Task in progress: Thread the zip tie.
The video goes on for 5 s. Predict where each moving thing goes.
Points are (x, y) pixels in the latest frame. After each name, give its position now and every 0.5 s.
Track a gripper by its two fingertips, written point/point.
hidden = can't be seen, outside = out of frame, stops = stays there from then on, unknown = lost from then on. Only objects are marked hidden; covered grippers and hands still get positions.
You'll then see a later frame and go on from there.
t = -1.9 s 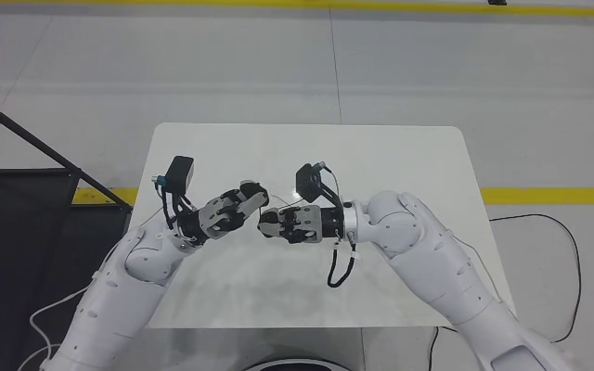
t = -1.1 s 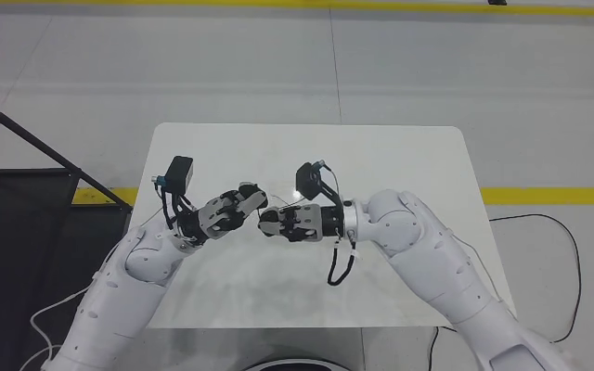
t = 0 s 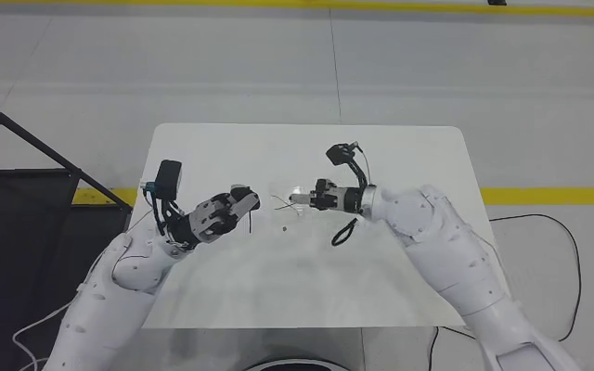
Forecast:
black zip tie: (251, 214) (246, 211) (247, 209) (245, 206) (246, 203) (254, 200) (259, 198) (264, 205) (271, 212) (279, 214) (281, 211)
black zip tie: (292, 204) (292, 204) (292, 204) (293, 203) (295, 202) (304, 205) (311, 207) (319, 214) (321, 223) (315, 229) (307, 224)
robot's left gripper: (258, 193)/(258, 194) (249, 190)/(249, 190) (250, 189)/(250, 189) (247, 184)/(247, 185) (246, 183)/(246, 183) (251, 182)/(251, 182) (261, 179)/(262, 180) (265, 179)/(265, 180) (277, 200)/(277, 200) (285, 202)/(285, 202) (283, 196)/(283, 196)
robot's right gripper: (290, 198)/(318, 188) (296, 196)/(320, 192) (295, 198)/(313, 195) (299, 196)/(307, 194) (300, 192)/(301, 192) (308, 191)/(309, 191) (329, 205)/(329, 205) (330, 206)/(331, 206) (345, 229)/(345, 228) (342, 231)/(342, 231) (324, 221)/(324, 221)

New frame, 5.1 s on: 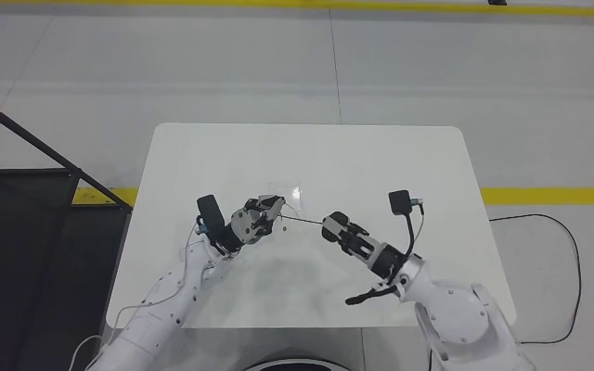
black zip tie: (305, 221) (304, 214) (304, 209) stops
robot's right gripper: (324, 219)/(324, 219) (324, 213)/(324, 214) (324, 209)/(324, 209) (322, 208)/(322, 208) (323, 205)/(323, 205) (323, 204)/(323, 204) (322, 204)/(322, 204) (318, 200)/(318, 200) (320, 203)/(320, 203) stops

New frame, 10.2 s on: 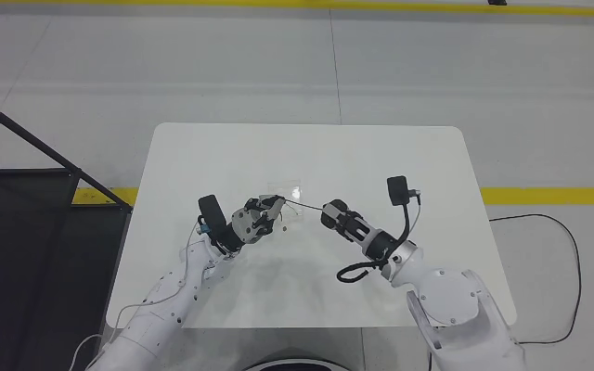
black zip tie: (305, 206) (305, 212) (305, 219) (312, 217) (318, 214) (316, 211) (310, 208) (302, 206) (298, 206) stops
robot's right gripper: (324, 205)/(324, 205) (326, 214)/(326, 214) (327, 218)/(327, 218) (335, 223)/(335, 223) (341, 223)/(341, 223) (336, 218)/(336, 219) (330, 216)/(330, 217) (323, 215)/(323, 215) (318, 213)/(318, 213) stops

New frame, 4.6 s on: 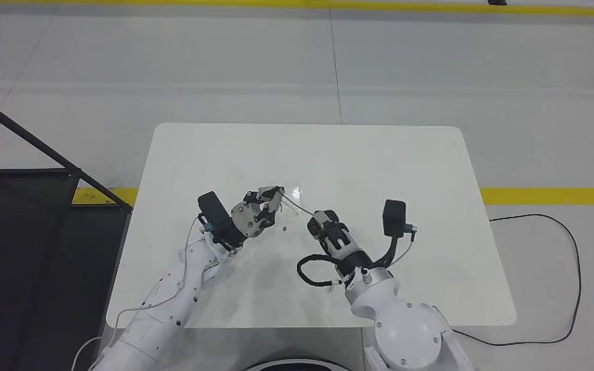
robot's right gripper: (317, 212)/(317, 212) (317, 212)/(317, 212) (317, 213)/(317, 213) (318, 215)/(318, 215) (317, 214)/(317, 215) (317, 213)/(317, 213) (316, 210)/(316, 211) (315, 206)/(315, 206) (314, 204)/(314, 204) (313, 200)/(313, 201) (314, 197)/(314, 198)

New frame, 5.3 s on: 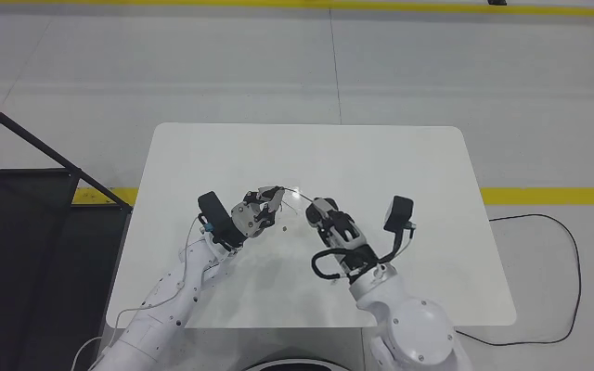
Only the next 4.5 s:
black zip tie: (298, 193) (300, 196) (301, 200) (299, 202) stops
robot's right gripper: (316, 199)/(316, 199) (322, 206)/(322, 207) (323, 210)/(323, 210) (319, 211)/(319, 211) (319, 217)/(319, 217) (317, 215)/(317, 215) (316, 214)/(316, 214) (318, 214)/(318, 214) (316, 213)/(316, 213) (314, 208)/(314, 209)

